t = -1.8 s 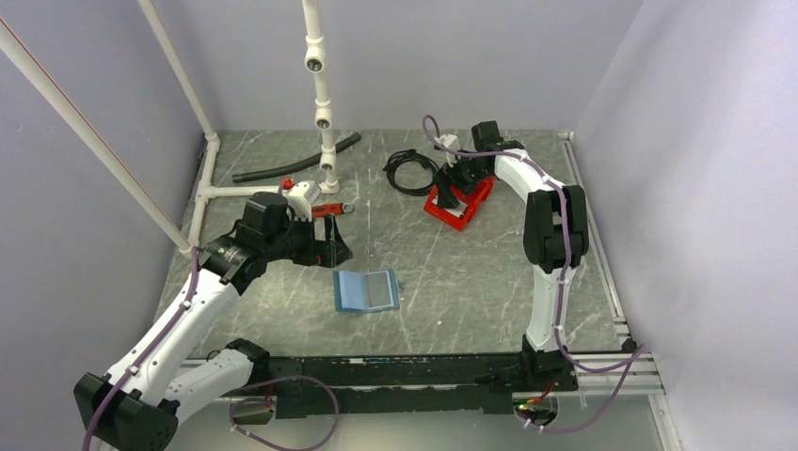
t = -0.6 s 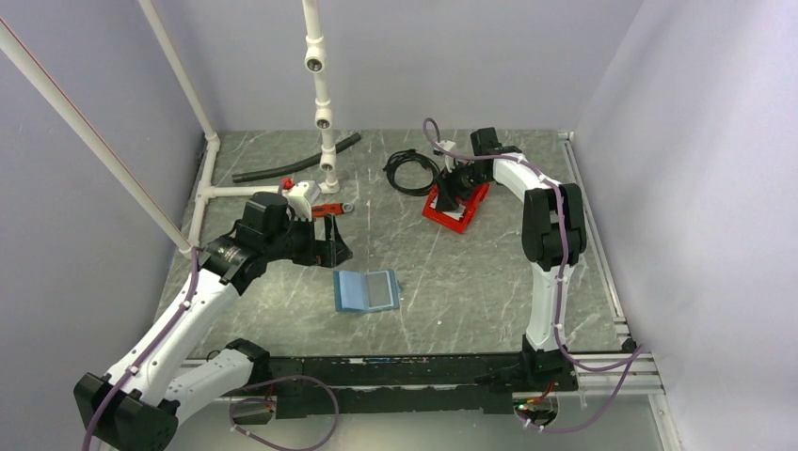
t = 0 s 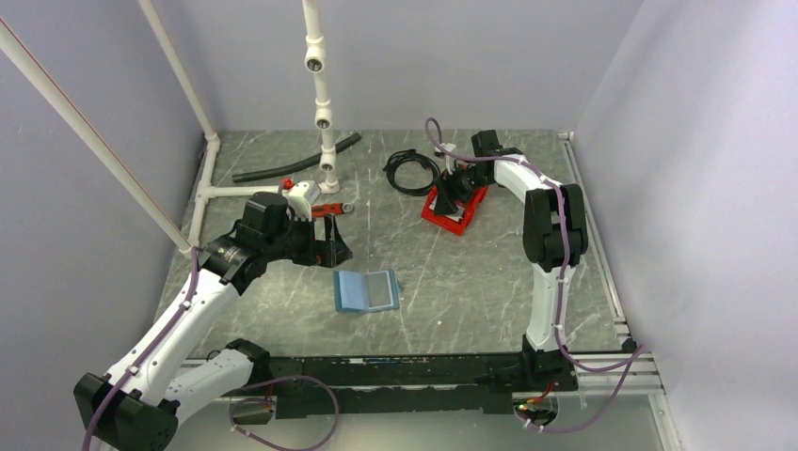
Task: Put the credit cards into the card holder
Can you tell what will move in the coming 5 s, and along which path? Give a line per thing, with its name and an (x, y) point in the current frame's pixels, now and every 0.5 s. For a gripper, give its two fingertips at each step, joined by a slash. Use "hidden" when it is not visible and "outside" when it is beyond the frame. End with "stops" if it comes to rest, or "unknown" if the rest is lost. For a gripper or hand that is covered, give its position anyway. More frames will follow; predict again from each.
red plastic bin: (455, 204) (454, 206) (453, 206) (452, 210) (450, 215) (450, 216) (450, 217) stops
robot's left gripper: (321, 249)/(351, 253) (321, 249)/(351, 253) (321, 249)/(351, 253) (321, 249)/(351, 253) (321, 249)/(351, 252) (328, 254)/(355, 253) (338, 255)/(363, 254) stops
robot's right gripper: (434, 215)/(443, 203) (434, 217)/(444, 205) (438, 212)/(444, 204) (441, 209)/(442, 207) (444, 201)/(444, 200) (437, 190)/(446, 184) (433, 212)/(451, 197) (433, 222)/(449, 209) (429, 229)/(445, 216) (431, 226)/(442, 216) (436, 222)/(440, 219)

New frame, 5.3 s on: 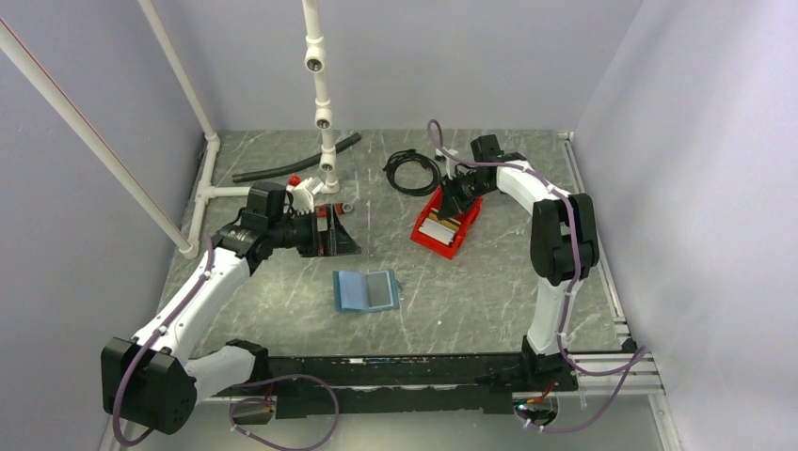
gold credit card with black stripe: (444, 221) (446, 213) (413, 224) (383, 240) (374, 242) (359, 265) (355, 295) (358, 295) (360, 293) (364, 288) (370, 288)
robot's left gripper: (337, 251)/(360, 249) (339, 252)/(361, 248) (352, 259)/(367, 250) (367, 250)/(374, 244) (371, 247)/(371, 247) (354, 268)/(354, 268) (352, 296)/(352, 296) (354, 297)/(354, 297) (354, 294)/(354, 294) (360, 291)/(360, 291) (364, 291)/(365, 291)
robot's right gripper: (438, 218)/(439, 217) (441, 207)/(441, 207) (404, 210)/(404, 210) (380, 228)/(380, 228) (382, 232)/(383, 233) (394, 261)/(399, 260) (387, 295)/(387, 295) (385, 292)/(385, 292) (384, 292)/(384, 292) (383, 292)/(383, 292) (394, 292)/(396, 291)

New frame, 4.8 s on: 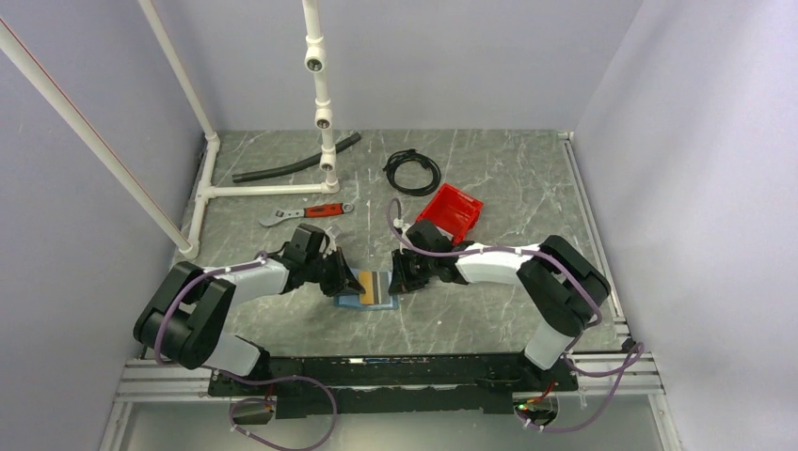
robot's left gripper: (363, 291)/(363, 291) (369, 293)/(381, 290) (369, 291)/(394, 290) (367, 285)/(394, 284) (361, 283)/(389, 279) (372, 273)/(395, 273) (373, 276)/(396, 274) (362, 271)/(388, 266) (351, 267)/(377, 267) (346, 275)/(372, 275) (340, 275)/(365, 275)
robot's right gripper: (390, 291)/(392, 291) (394, 293)/(395, 292) (395, 292)/(395, 292) (394, 292)/(394, 292) (395, 291)/(395, 291) (394, 291)/(394, 291) (397, 285)/(397, 285) (394, 254)/(413, 244) (432, 219)/(456, 206) (424, 234)/(444, 222) (421, 241)/(439, 231)

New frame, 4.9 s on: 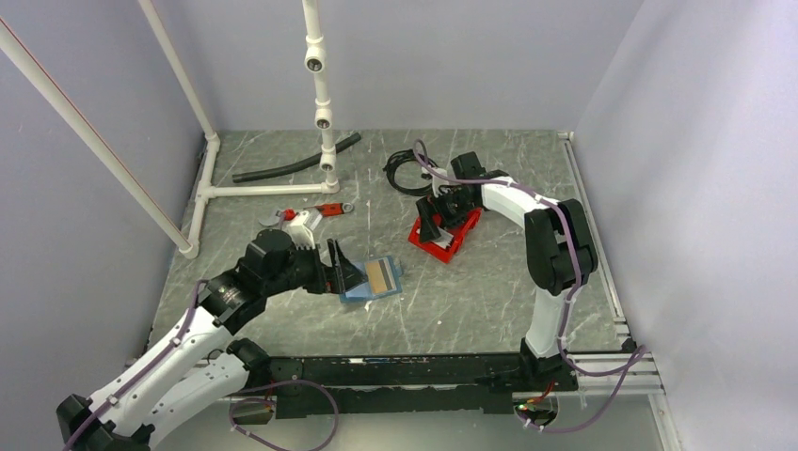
gold credit card: hidden hidden (434, 230) (434, 214) (394, 251) (382, 268) (374, 278) (371, 269) (367, 269) (374, 271) (381, 271)
robot's left gripper: (340, 275)/(366, 275) (338, 277)/(364, 277) (338, 277)/(364, 277) (330, 291)/(358, 284) (330, 298)/(355, 286) (334, 294)/(343, 289) (334, 293)/(341, 290) stops
robot's right gripper: (421, 241)/(439, 231) (423, 237)/(436, 229) (428, 232)/(432, 230) (432, 210)/(432, 210) (389, 257)/(389, 257) (376, 268)/(376, 268) (372, 274)/(372, 274) (366, 263)/(366, 263) (362, 267)/(364, 267) (360, 273)/(374, 269) (362, 281)/(385, 268)

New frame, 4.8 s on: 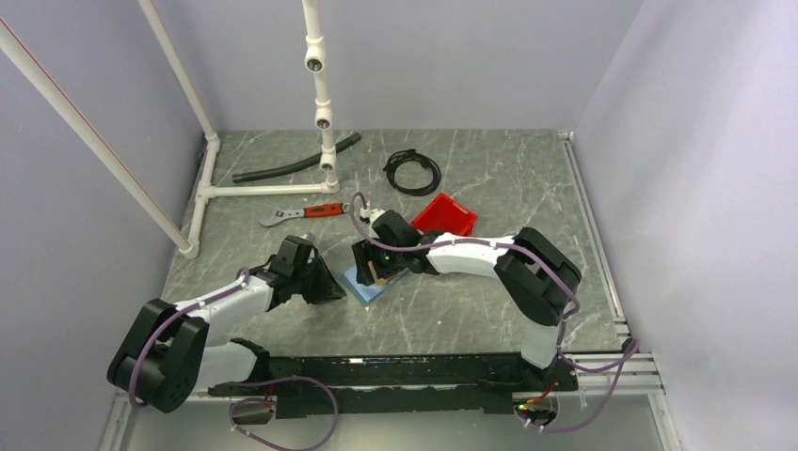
red plastic bin: (440, 227) (440, 230) (440, 230) (440, 229) (442, 231) (458, 222) (478, 209) (485, 204) stops
blue card holder: (377, 277) (380, 276) (381, 278) (381, 279) (385, 275) (389, 271) (390, 269) (391, 269) (391, 270) stops
robot's left gripper: (340, 295)/(344, 292) (341, 297)/(347, 294) (349, 295)/(355, 291) (343, 288)/(349, 284) (334, 296)/(345, 290) (331, 298)/(345, 291) (335, 295)/(350, 287) (355, 293)/(367, 284) (356, 289)/(367, 280) (343, 288)/(356, 278) (335, 292)/(351, 280)
robot's right gripper: (359, 279)/(380, 269) (365, 280)/(391, 265) (364, 280)/(386, 265) (357, 296)/(375, 279) (372, 274)/(396, 259) (394, 258)/(420, 246) (423, 239)/(451, 230) (390, 253)/(415, 243) (392, 270)/(409, 267) (400, 267)/(428, 259) (375, 278)/(377, 277)

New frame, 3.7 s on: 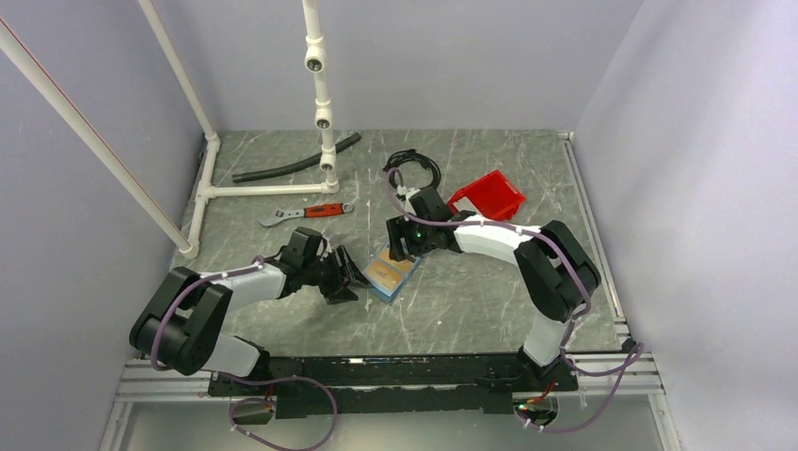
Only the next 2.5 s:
gold credit card with black stripe: (399, 259) (398, 263) (398, 267) (397, 271) (396, 276) (396, 280)
robot's left gripper: (357, 296)/(371, 285) (347, 284)/(359, 274) (336, 295)/(351, 283) (341, 290)/(354, 279) (352, 285)/(365, 275) (355, 284)/(370, 272)
robot's right gripper: (391, 257)/(412, 249) (389, 283)/(412, 281) (378, 269)/(393, 262) (373, 280)/(374, 279) (376, 281)/(376, 281) (380, 281)/(380, 281)

